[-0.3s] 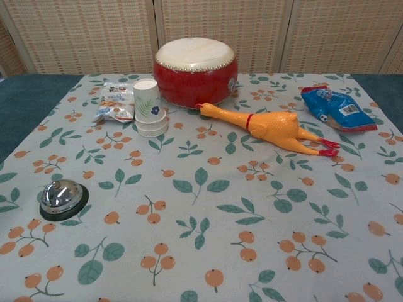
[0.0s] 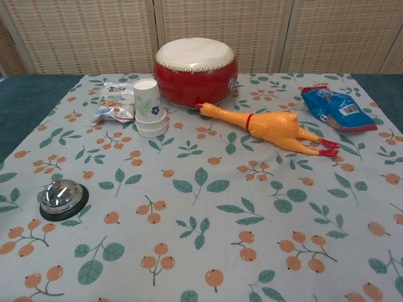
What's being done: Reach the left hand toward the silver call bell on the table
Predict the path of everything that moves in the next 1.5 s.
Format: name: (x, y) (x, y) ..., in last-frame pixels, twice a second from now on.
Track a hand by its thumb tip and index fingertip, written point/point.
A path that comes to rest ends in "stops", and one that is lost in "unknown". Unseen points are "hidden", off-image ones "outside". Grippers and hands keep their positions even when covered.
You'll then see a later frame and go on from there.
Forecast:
left robot hand: outside (0, 159)/(42, 120) (49, 205)/(102, 179) (33, 186)/(93, 154)

